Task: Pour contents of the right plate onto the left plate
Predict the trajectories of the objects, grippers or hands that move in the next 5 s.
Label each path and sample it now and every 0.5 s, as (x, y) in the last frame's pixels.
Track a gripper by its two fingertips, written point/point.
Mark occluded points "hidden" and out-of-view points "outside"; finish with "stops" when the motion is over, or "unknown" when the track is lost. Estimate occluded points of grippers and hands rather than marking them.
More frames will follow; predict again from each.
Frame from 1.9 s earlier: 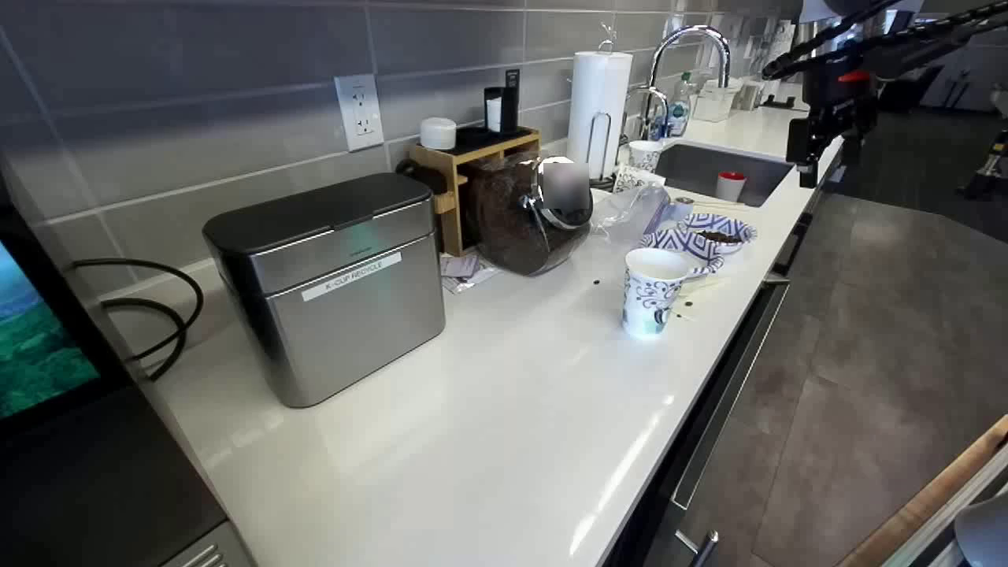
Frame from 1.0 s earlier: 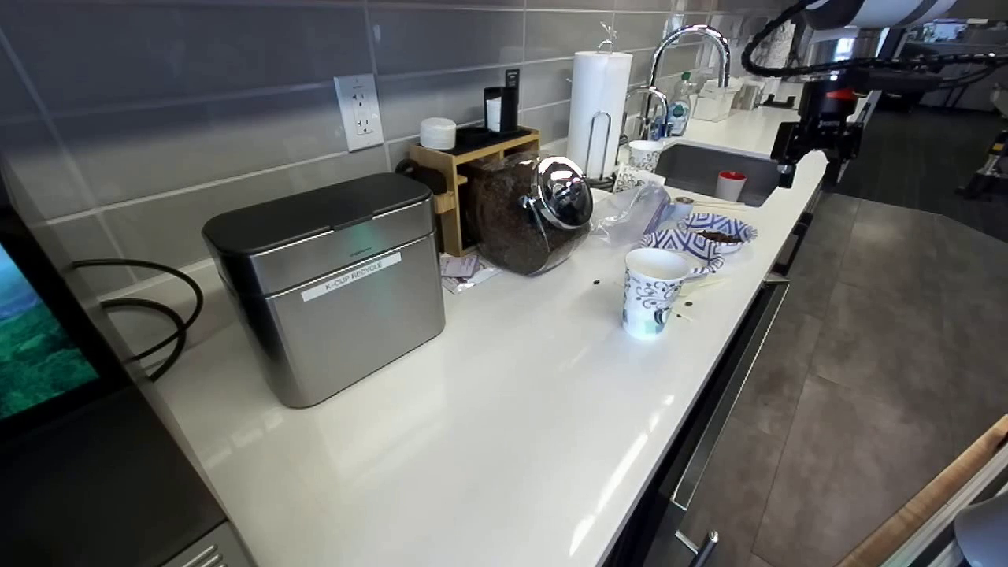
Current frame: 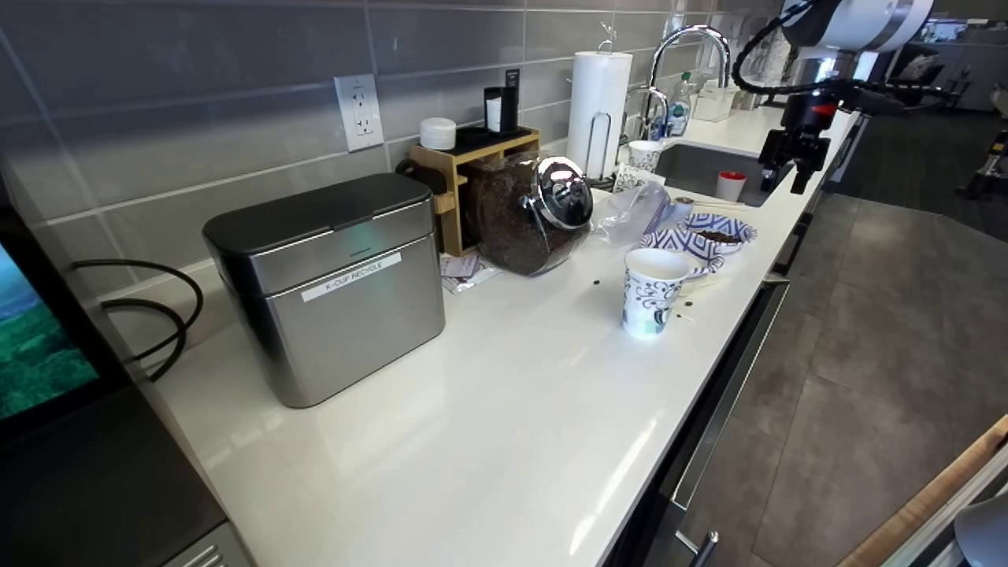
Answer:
blue patterned paper bowl: (717, 235) (717, 235) (717, 235) (717, 235) (717, 235) (717, 235) (715, 232) (721, 226) (731, 211) (734, 192) (730, 185)
dark coffee beans: (720, 238) (720, 238) (720, 238) (720, 238) (720, 238) (720, 238) (717, 235) (720, 230) (728, 216) (732, 197) (729, 191)
gripper: (794, 193)/(766, 191) (782, 200)/(768, 197) (756, 207)/(746, 204) (733, 215)/(725, 212) (724, 220)/(719, 218) (722, 221)/(716, 219) (720, 225)/(719, 225) (726, 219)/(725, 219) (741, 206)/(740, 205) (745, 184)/(744, 183) (748, 173)/(747, 173)

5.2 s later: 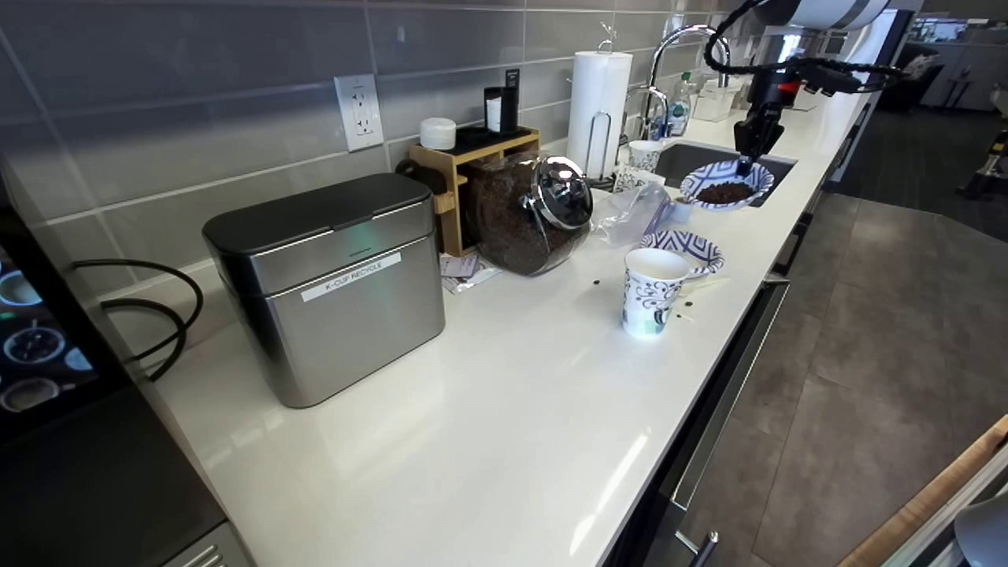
blue patterned paper bowl: (726, 186) (726, 189) (722, 183) (722, 178) (723, 172) (724, 166) (723, 157) (722, 148) (722, 141) (727, 137) (736, 135)
dark coffee beans: (725, 194) (723, 198) (719, 193) (718, 188) (718, 183) (718, 178) (717, 172) (716, 165) (715, 160) (719, 158) (728, 158)
gripper: (743, 176)/(742, 176) (744, 180)/(743, 180) (740, 170)/(739, 171) (741, 160)/(740, 160) (746, 153)/(745, 154) (746, 145)/(745, 146) (744, 147)/(743, 148) (741, 134)/(740, 135) (743, 113)/(742, 115) (746, 107)/(745, 108) (759, 105)/(758, 106)

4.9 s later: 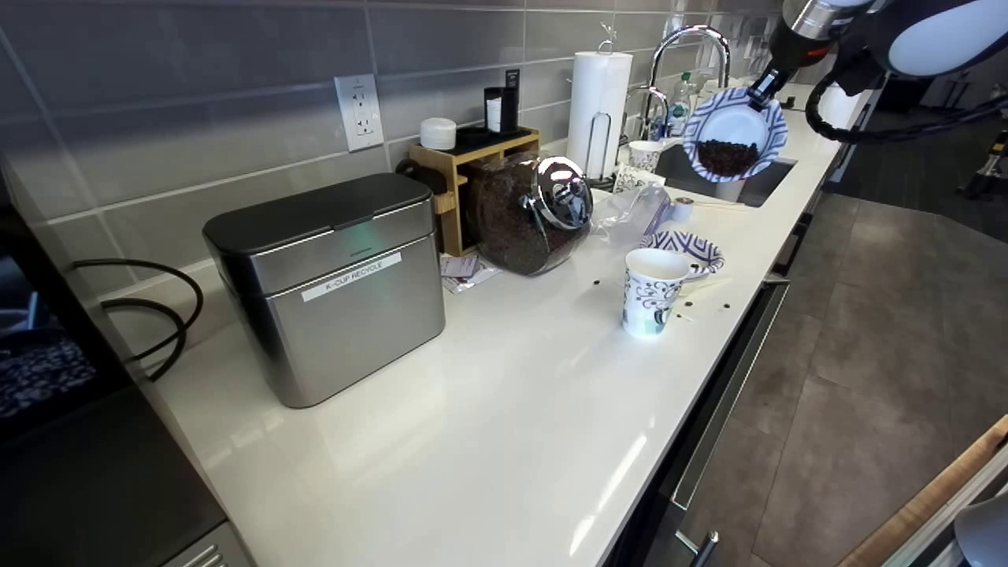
blue patterned paper bowl: (734, 135) (748, 132) (748, 132) (745, 132) (745, 133) (745, 132) (745, 129) (744, 130) (743, 132) (736, 156) (737, 167)
dark coffee beans: (726, 158) (737, 161) (731, 170) (711, 218) (699, 244) (693, 258) stops
gripper: (757, 104)/(755, 106) (772, 100)/(770, 101) (771, 98)/(770, 100) (770, 101)/(768, 102) (769, 102)/(767, 104) (771, 100)/(769, 102) (769, 96)/(767, 98) (772, 97)/(769, 98) (771, 103)/(769, 105) (763, 140)/(762, 141) (769, 160)/(767, 160)

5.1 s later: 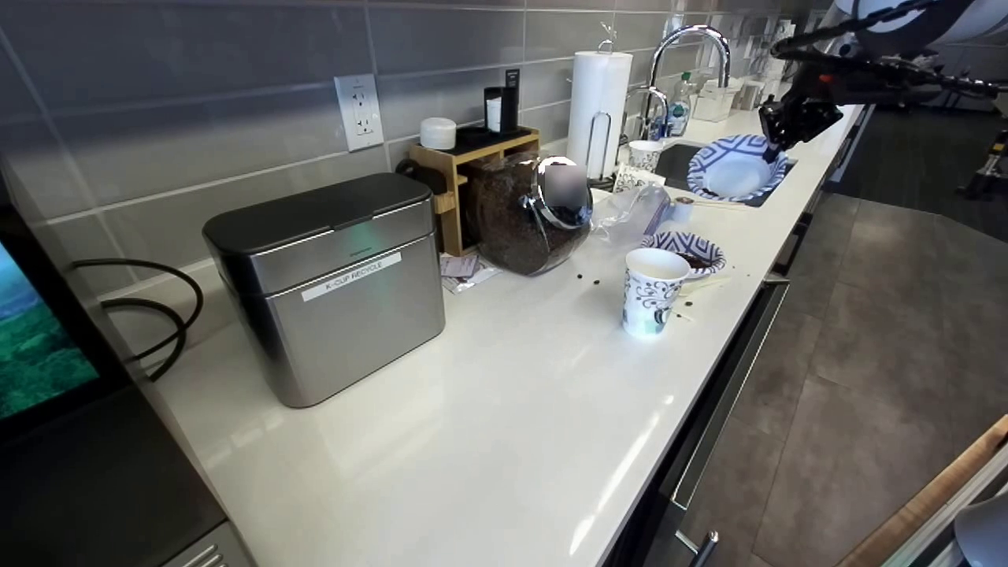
blue patterned paper bowl: (737, 169) (733, 161) (723, 128) (725, 105) (729, 101) (745, 94) (761, 87) (773, 110) (783, 133) (770, 150) (758, 167)
gripper: (769, 160)/(767, 160) (765, 156)/(763, 155) (753, 110)/(752, 111) (751, 74)/(749, 75) (751, 65)/(750, 68) (761, 59)/(759, 61) (780, 45)/(779, 48) (784, 55)/(783, 58) (810, 102)/(808, 104) (803, 135)/(801, 136) (788, 155)/(786, 155)

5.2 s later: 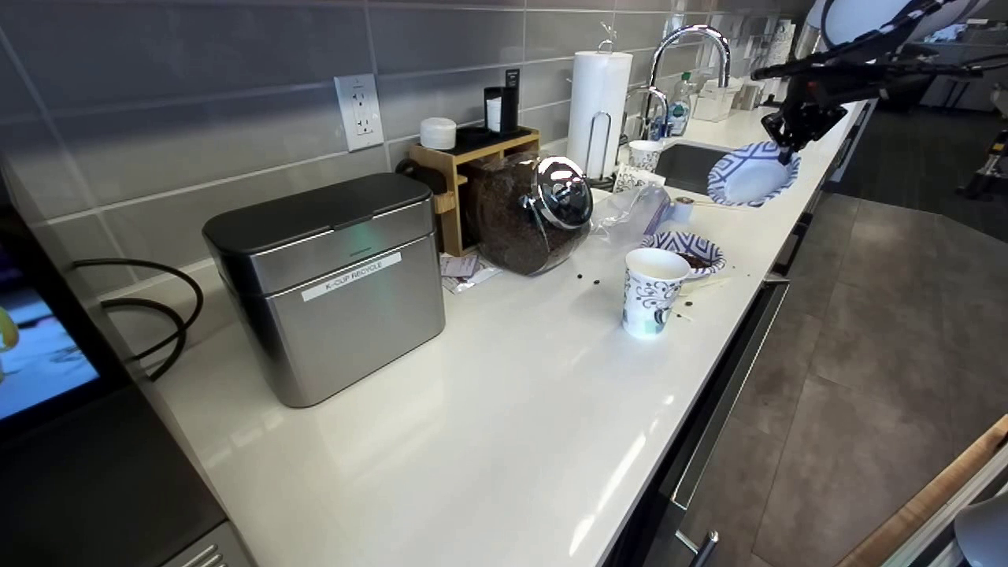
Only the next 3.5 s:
blue patterned paper bowl: (753, 173) (743, 179) (738, 196) (736, 211) (736, 228) stops
gripper: (785, 161)/(783, 161) (774, 171)/(772, 171) (768, 194)/(766, 194) (766, 207)/(764, 207) (771, 220)/(763, 220) (793, 202)/(758, 203) (797, 165)/(753, 169) (786, 140)/(747, 144)

